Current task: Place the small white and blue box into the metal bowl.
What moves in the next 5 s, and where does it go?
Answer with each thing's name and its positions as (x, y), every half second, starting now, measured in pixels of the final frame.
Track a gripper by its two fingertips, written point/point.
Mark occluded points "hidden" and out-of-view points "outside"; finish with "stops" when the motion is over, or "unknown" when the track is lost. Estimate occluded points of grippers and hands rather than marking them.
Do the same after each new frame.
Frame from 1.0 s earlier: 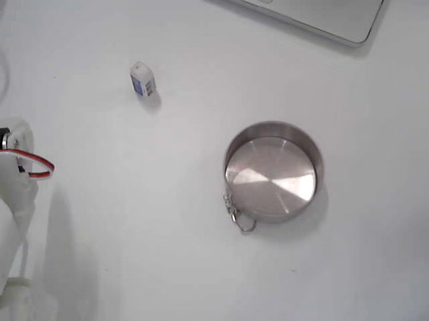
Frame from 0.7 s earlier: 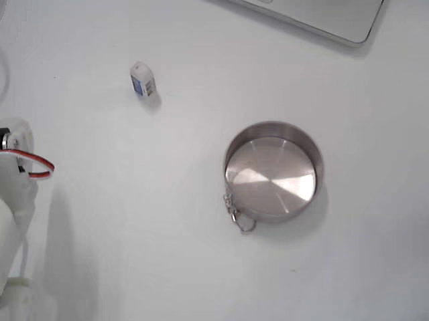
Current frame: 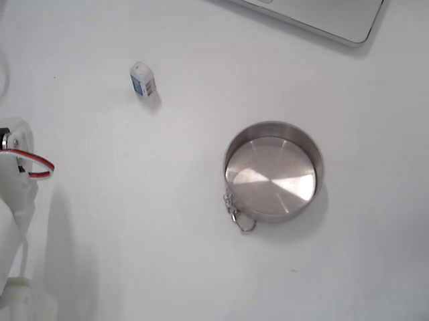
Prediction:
white robot gripper: outside outside outside outside outside (74, 72)/(78, 71) (96, 76)/(101, 78) (117, 43)/(122, 45) (135, 59)/(140, 63) (122, 77)/(173, 91) (116, 87)/(171, 103)

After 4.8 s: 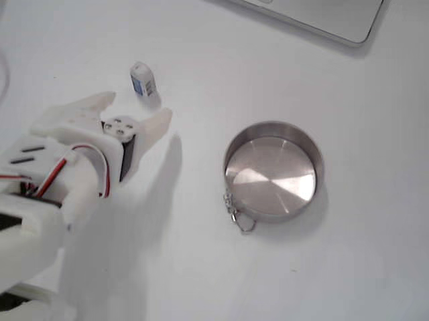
small white and blue box: (143, 80) (143, 80) (143, 80) (143, 80) (144, 83) (164, 92) (213, 125) (260, 164) (253, 166) (248, 167) (248, 167)
white robot gripper: (114, 94)/(169, 110) (120, 76)/(174, 92) (125, 62)/(176, 77) (129, 60)/(167, 71) (141, 63)/(161, 69) (169, 67)/(183, 75) (224, 99)/(239, 110) (279, 138)/(292, 153) outside outside outside

